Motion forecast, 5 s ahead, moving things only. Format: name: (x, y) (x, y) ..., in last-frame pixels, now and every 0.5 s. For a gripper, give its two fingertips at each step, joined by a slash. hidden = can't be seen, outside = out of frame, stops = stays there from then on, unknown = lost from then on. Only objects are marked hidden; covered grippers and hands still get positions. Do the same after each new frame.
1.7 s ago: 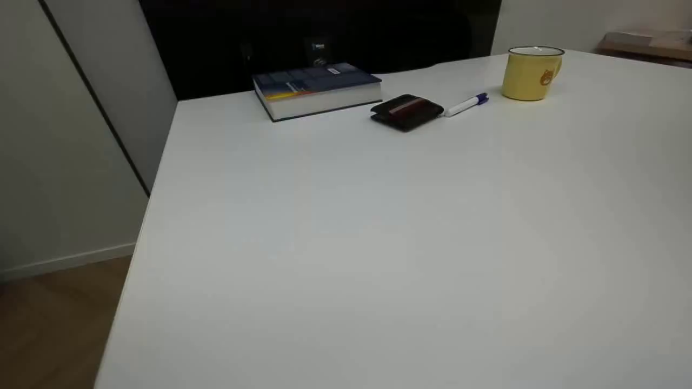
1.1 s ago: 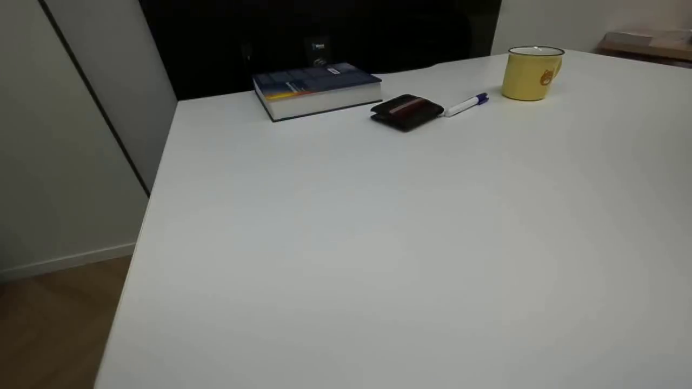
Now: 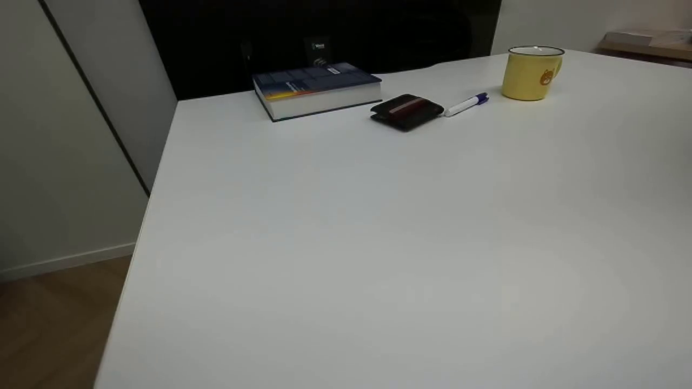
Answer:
gripper: outside outside outside outside/(611, 4) (555, 39)/(498, 44) (503, 47)/(449, 47) (510, 54)/(457, 54) (515, 56)/(462, 57) (506, 62)/(457, 59) (494, 74)/(448, 68) (488, 91)/(442, 85)

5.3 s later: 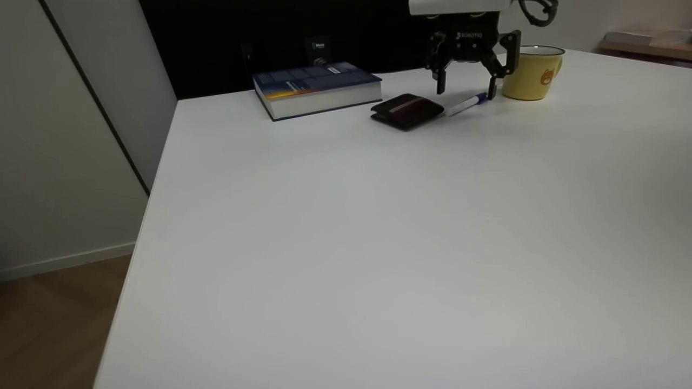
white marker with blue cap: (466, 105) (466, 105) (466, 105) (466, 103) (467, 91) (457, 63) (453, 25) (477, 1) (522, 0) hidden hidden
gripper: (488, 100)/(441, 94) (486, 106)/(441, 99) (476, 114)/(438, 106) (462, 112)/(446, 108) (464, 97)/(456, 96) (453, 70)/(446, 68) (448, 26)/(441, 24) outside outside outside outside

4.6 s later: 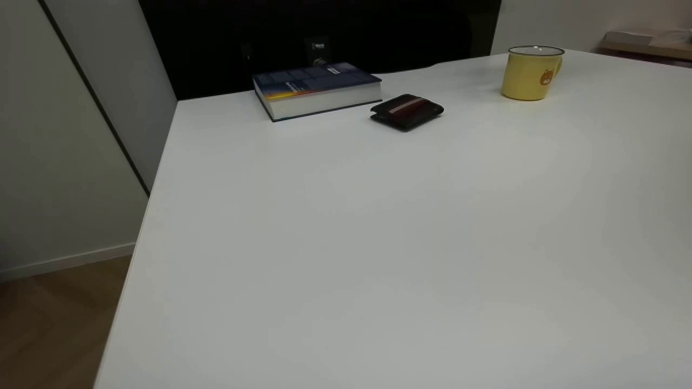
white marker with blue cap: hidden (532, 0) (531, 3) (531, 8) (545, 8) (551, 10) (546, 14) (538, 19) (528, 25) (536, 62) (536, 65)
gripper: outside outside outside (532, 1)/outside (547, 3)/(539, 2) (553, 7)/(545, 6) (549, 13)/(541, 11) (540, 22)/(532, 19) (542, 29)/(523, 24) (553, 31)/(512, 20) (558, 59)/(501, 54)

